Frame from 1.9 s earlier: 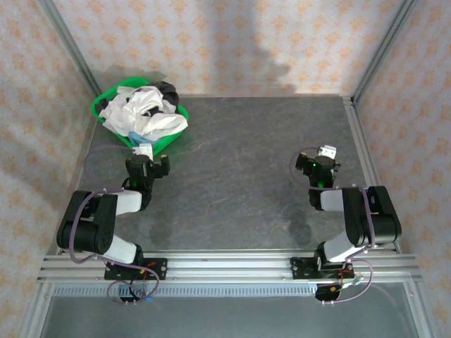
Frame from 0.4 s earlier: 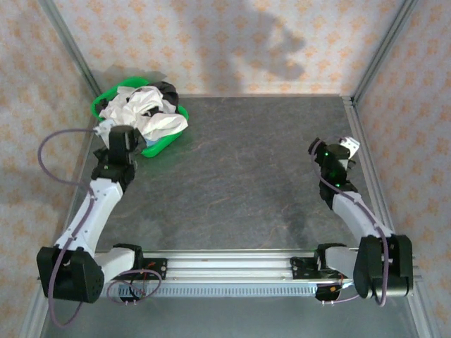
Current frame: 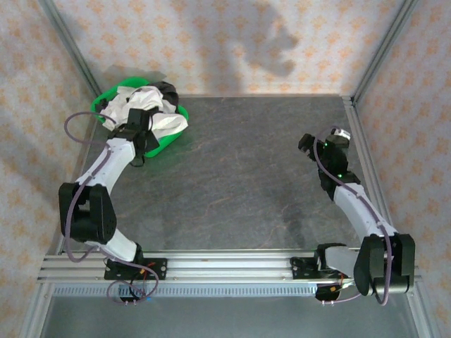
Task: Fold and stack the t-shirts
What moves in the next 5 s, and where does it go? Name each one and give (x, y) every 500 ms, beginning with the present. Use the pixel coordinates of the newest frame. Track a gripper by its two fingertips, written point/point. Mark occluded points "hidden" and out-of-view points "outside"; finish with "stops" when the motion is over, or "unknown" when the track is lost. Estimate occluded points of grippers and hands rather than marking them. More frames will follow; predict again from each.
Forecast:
green plastic laundry basket: (140, 118) (140, 118) (135, 123) (135, 125) (135, 127) (131, 128) (125, 129) (118, 131) (115, 131) stops
white t-shirt with robot print: (142, 113) (142, 113) (139, 119) (135, 121) (132, 123) (126, 124) (120, 125) (113, 127) stops
dark grey garment: (147, 97) (147, 97) (145, 103) (144, 105) (143, 107) (140, 109) (135, 111) (131, 113) stops
light blue garment: (147, 134) (147, 134) (140, 142) (136, 145) (131, 147) (125, 148) (116, 149) (108, 150) (104, 150) stops
robot's left gripper: (123, 155)/(147, 143) (136, 153)/(143, 148) (105, 166)/(120, 156) (159, 127)/(183, 119) (172, 134)/(182, 132) (154, 154)/(165, 154) (166, 139)/(184, 138) (156, 155)/(171, 153) (142, 156)/(162, 154) (119, 130)/(133, 125) (127, 121)/(127, 121)
robot's right gripper: (308, 138)/(329, 151) (297, 148)/(318, 159) (294, 151)/(315, 162) (293, 153)/(314, 163) (292, 154)/(313, 165) (294, 157)/(315, 167) (295, 159)/(317, 169) (294, 160)/(315, 170) (294, 161)/(315, 171) (285, 155)/(302, 162) (286, 151)/(302, 158)

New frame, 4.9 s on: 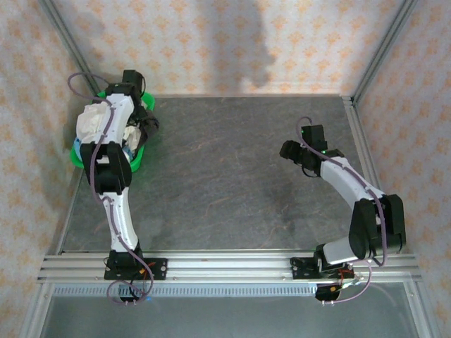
white t-shirt with robot print: (109, 128) (117, 115) (168, 102) (234, 118) (231, 155) (232, 155) (236, 161) (245, 151) (238, 154) (227, 161) (225, 158)
robot's left gripper: (127, 123)/(131, 122) (110, 107)/(110, 107) (169, 33)/(169, 33) (185, 75)/(195, 71) (193, 146)/(208, 145) (198, 147)/(211, 145) (221, 128)/(234, 127) (222, 121)/(222, 121) (165, 141)/(170, 139) (167, 161)/(182, 160) (190, 157)/(190, 157)
robot's right gripper: (286, 151)/(302, 158) (284, 151)/(299, 158) (265, 130)/(279, 136) (274, 126)/(288, 130) (264, 161)/(279, 165) (240, 164)/(247, 165) (259, 143)/(259, 143) (280, 123)/(280, 123) (255, 79)/(259, 79) (239, 158)/(259, 154) (239, 191)/(251, 186)

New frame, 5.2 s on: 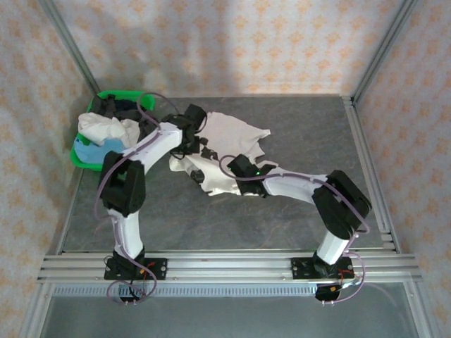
white t-shirt with robot print: (223, 156) (223, 142) (228, 152) (234, 162) (218, 150) (204, 134) (214, 119) (223, 123) (228, 149) (229, 149) (233, 148)
robot's left gripper: (184, 150)/(185, 150) (162, 132)/(174, 128) (168, 167)/(182, 163) (184, 163)/(186, 163) (175, 139)/(175, 139) (139, 61)/(139, 61) (161, 51)/(161, 51) (175, 148)/(187, 146) (172, 167)/(187, 163) (185, 171)/(185, 171) (177, 173)/(190, 170)
robot's right gripper: (251, 180)/(251, 180) (258, 91)/(266, 90) (253, 161)/(268, 157) (242, 203)/(259, 196) (253, 180)/(253, 180) (269, 80)/(269, 80) (274, 64)/(274, 64) (271, 149)/(284, 145) (272, 182)/(290, 181) (293, 191)/(296, 191) (309, 186)/(310, 186)

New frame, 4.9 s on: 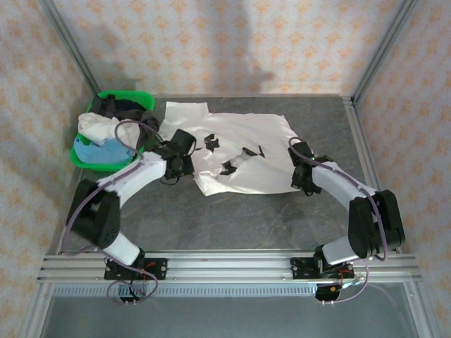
white t-shirt with robot print: (233, 149) (237, 145) (240, 143) (237, 147) (234, 151) (233, 155) (232, 157) stops
robot's left gripper: (174, 171)/(187, 168) (197, 156)/(197, 156) (187, 144)/(187, 144) (170, 163)/(183, 162) (195, 204)/(208, 206) (179, 210)/(179, 210) (162, 222)/(178, 215) (212, 178)/(225, 179) (175, 195)/(175, 195) (191, 181)/(205, 178) (206, 175)/(210, 175)
robot's right gripper: (307, 185)/(308, 186) (312, 185)/(312, 185) stops

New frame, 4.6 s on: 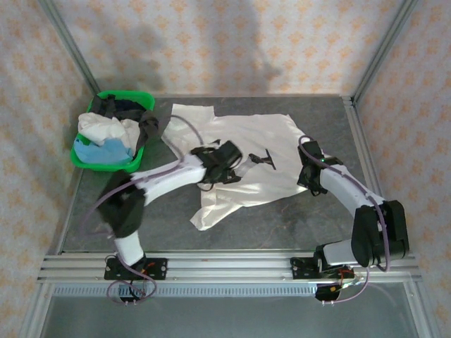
white t-shirt with robot print: (232, 158) (230, 160) (228, 161) (225, 165) (225, 165) (227, 161) (231, 154) (244, 125) (234, 113) (228, 135) (236, 169)
robot's left gripper: (203, 175)/(217, 173) (204, 174)/(205, 174) (173, 190)/(173, 190) (149, 212)/(164, 207) (182, 235)/(197, 233) (196, 237)/(196, 237) (164, 188)/(164, 188) (167, 78)/(167, 78) (143, 56)/(143, 56) (157, 188)/(157, 188) (150, 202)/(168, 193)
robot's right gripper: (314, 184)/(315, 184) (314, 184)/(314, 184) (316, 183)/(316, 183) (311, 188)/(311, 188) (311, 188)/(311, 188) (311, 188)/(311, 188) (317, 176)/(317, 176) (314, 91)/(314, 91) (332, 69)/(332, 69) (312, 176)/(313, 176) (312, 171)/(325, 178)

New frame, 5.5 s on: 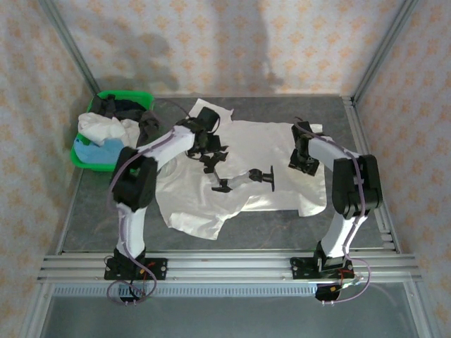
white t-shirt with robot print: (236, 169) (235, 165) (233, 165) (232, 165) (232, 165) (232, 165) (232, 165) (232, 161) (233, 158) (233, 155) (234, 154)
robot's left gripper: (196, 151)/(214, 147) (187, 143)/(202, 139) (182, 139)/(202, 135) (148, 207)/(168, 202) (153, 229)/(166, 225) (168, 223)/(177, 221) (171, 215)/(171, 215) (170, 186)/(170, 186) (168, 168)/(168, 168) (173, 161)/(173, 161) (179, 146)/(179, 146)
robot's right gripper: (297, 167)/(309, 172) (299, 156)/(313, 161) (302, 200)/(316, 206) (294, 204)/(306, 209) (298, 206)/(302, 207) (300, 203)/(300, 203) (305, 199)/(305, 199) (312, 181)/(312, 181) (313, 172)/(313, 172) (313, 169)/(313, 169) (315, 173)/(315, 173)

